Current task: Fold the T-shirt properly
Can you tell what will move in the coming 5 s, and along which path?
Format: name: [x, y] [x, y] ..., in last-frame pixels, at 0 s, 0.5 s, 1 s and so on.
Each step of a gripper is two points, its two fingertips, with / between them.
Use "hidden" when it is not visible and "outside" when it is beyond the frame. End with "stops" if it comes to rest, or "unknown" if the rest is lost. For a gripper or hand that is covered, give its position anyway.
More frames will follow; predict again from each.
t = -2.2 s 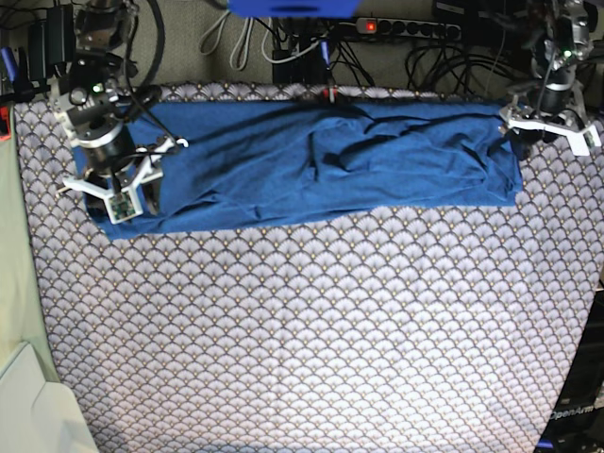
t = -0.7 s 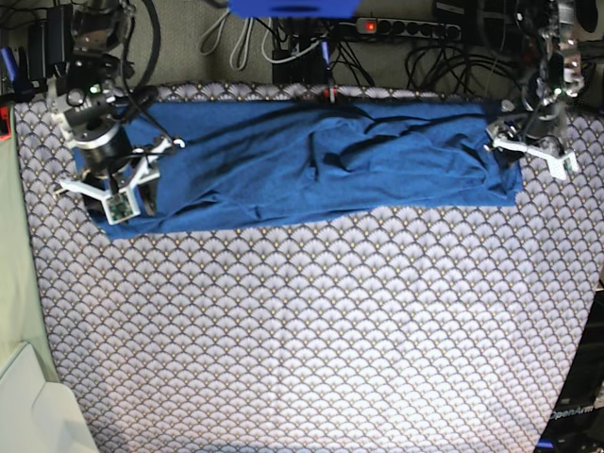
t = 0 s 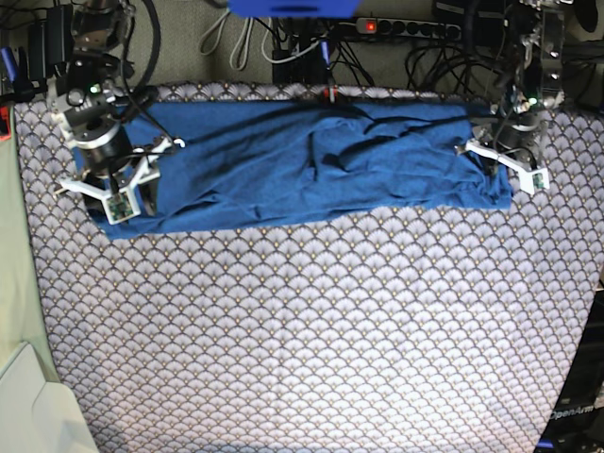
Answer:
blue T-shirt: [284, 164] [280, 164] [281, 164] [276, 165] [256, 165] [236, 165] [229, 165] [225, 165] stops
robot's left gripper: [490, 165]/[480, 168] [471, 168]/[467, 168] [488, 182]/[483, 183] [477, 186]/[472, 187] [381, 190]/[376, 191] [293, 197]/[287, 199] [274, 203]/[268, 205] [249, 195]/[243, 195] [250, 197]/[243, 198] [254, 189]/[236, 191] [272, 205]/[206, 210]
robot's right gripper: [154, 209]/[131, 218] [154, 210]/[131, 219] [151, 197]/[150, 198] [154, 193]/[153, 194] [154, 193]/[153, 193] [135, 194]/[134, 194] [129, 195]/[128, 196] [128, 195]/[127, 196] [128, 195]/[127, 196] [128, 195]/[127, 196] [126, 203]/[125, 203]

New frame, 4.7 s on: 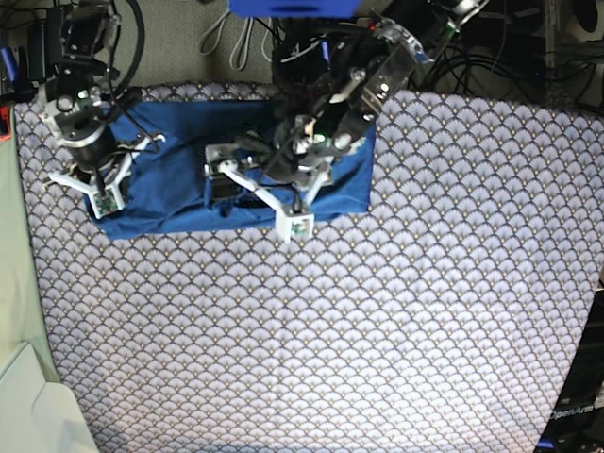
robot's left gripper: [276, 185]/[217, 191] [331, 230]/[266, 242] [510, 199]/[470, 242] [533, 186]/[498, 232] [533, 189]/[498, 235] [533, 171]/[497, 216] [531, 169]/[495, 213] [512, 173]/[471, 213] [506, 176]/[464, 215] [508, 184]/[465, 223] [511, 183]/[468, 222]
robot's right gripper: [126, 201]/[125, 201] [125, 211]/[124, 212] [268, 201]/[267, 202] [283, 151]/[282, 152] [224, 144]/[223, 145] [276, 173]/[275, 174] [214, 218]/[213, 218] [125, 240]/[124, 240] [112, 188]/[85, 194] [98, 179]/[72, 182] [113, 181]/[87, 183]

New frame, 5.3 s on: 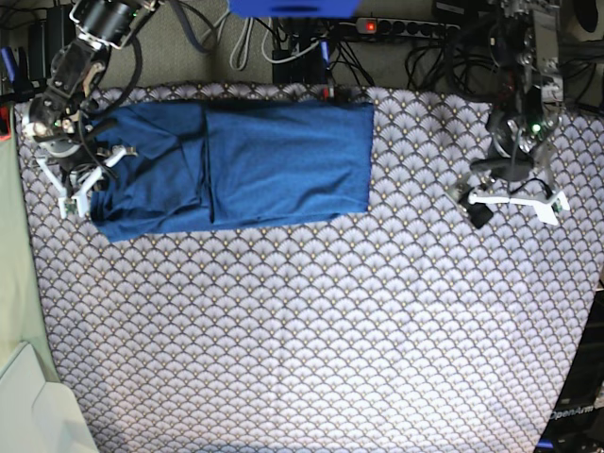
blue T-shirt: [226, 165] [227, 166] [236, 166] [246, 166] [254, 166] [256, 166] [256, 166] [256, 166] [256, 166] [268, 165] [285, 162]
robot's left gripper: [511, 183]/[468, 221] [524, 182]/[482, 222] [547, 177]/[508, 218] [570, 163]/[534, 206] [584, 156]/[551, 201] [585, 156]/[552, 201] [585, 156]/[552, 202] [585, 156]/[552, 202] [585, 156]/[552, 202] [585, 155]/[552, 201] outside/[577, 191]
robot's right gripper: [105, 182]/[103, 183] [98, 195]/[97, 195] [153, 186]/[151, 187] [264, 184]/[262, 185] [312, 180]/[310, 182] [268, 184]/[244, 201] [255, 172]/[230, 188] [251, 179]/[225, 194] [242, 182]/[240, 184] [282, 189]/[279, 191] [350, 157]/[348, 159]

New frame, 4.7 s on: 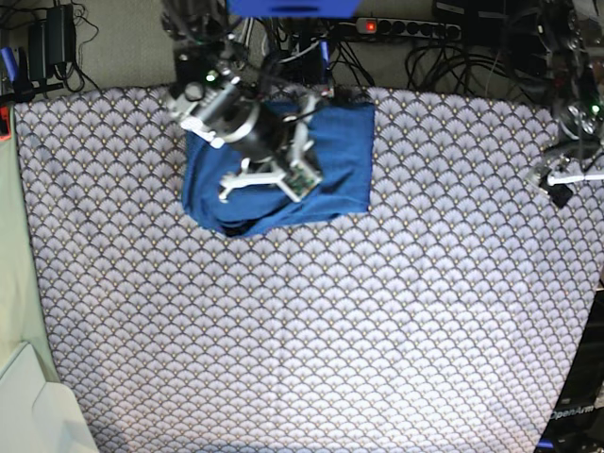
blue T-shirt: [277, 164] [289, 161] [295, 161] [303, 160] [299, 160] stops
robot's left gripper: [588, 154]/[555, 199] outside/[583, 190] outside/[584, 182] outside/[583, 180] outside/[583, 181] outside/[590, 182] outside/[593, 190] stops
robot's right gripper: [322, 175]/[320, 178] [353, 155]/[351, 158] [375, 152]/[374, 155] [397, 161]/[395, 164] [404, 149]/[393, 166] [351, 187]/[329, 210] [341, 151]/[318, 171] [362, 125]/[342, 149] [389, 95]/[372, 118] [363, 159]/[342, 185] [325, 212]/[304, 232]

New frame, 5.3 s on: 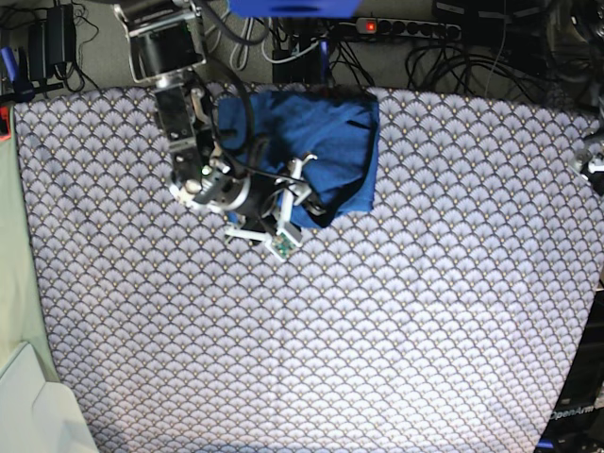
robot's left gripper: outside/[595, 190] outside/[595, 190] outside/[594, 189] outside/[594, 189] outside/[594, 189] outside/[589, 188] [536, 186]/[485, 203] [396, 167]/[342, 167] [365, 172]/[312, 167] [357, 168]/[304, 162] [341, 154]/[329, 153]
robot's right gripper: [322, 206]/[301, 225] [314, 225]/[312, 227] [361, 214]/[359, 216] [374, 221]/[372, 222] [373, 207]/[372, 209] [378, 206]/[360, 227] [270, 234]/[245, 254] [208, 228]/[182, 244] [201, 226]/[174, 241] stops

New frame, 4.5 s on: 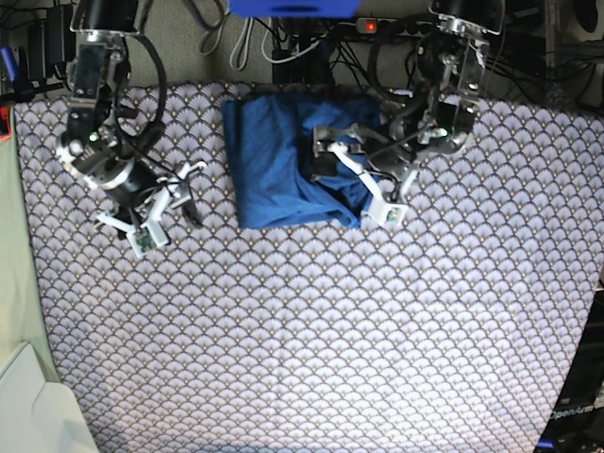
blue T-shirt: [301, 160] [303, 158] [322, 174] [312, 191] [281, 200] [261, 202] [253, 203] [254, 211] [255, 214] stops
robot's left gripper: [356, 168]/[304, 162] [340, 153]/[327, 152] [349, 179]/[342, 179] [322, 207]/[316, 203] [290, 236]/[286, 229] [251, 232]/[250, 225] [251, 243]/[248, 218] [263, 329]/[244, 268] [329, 345]/[292, 290] [565, 265]/[511, 242] [591, 158]/[579, 156]
robot's right gripper: [200, 224]/[174, 239] [200, 225]/[173, 239] [172, 236]/[145, 249] [107, 242]/[80, 250] [54, 236]/[27, 239] [49, 228]/[22, 231] [52, 221]/[26, 225] [52, 221]/[26, 224] [66, 219]/[40, 221] [163, 229]/[135, 238] [224, 203]/[223, 204]

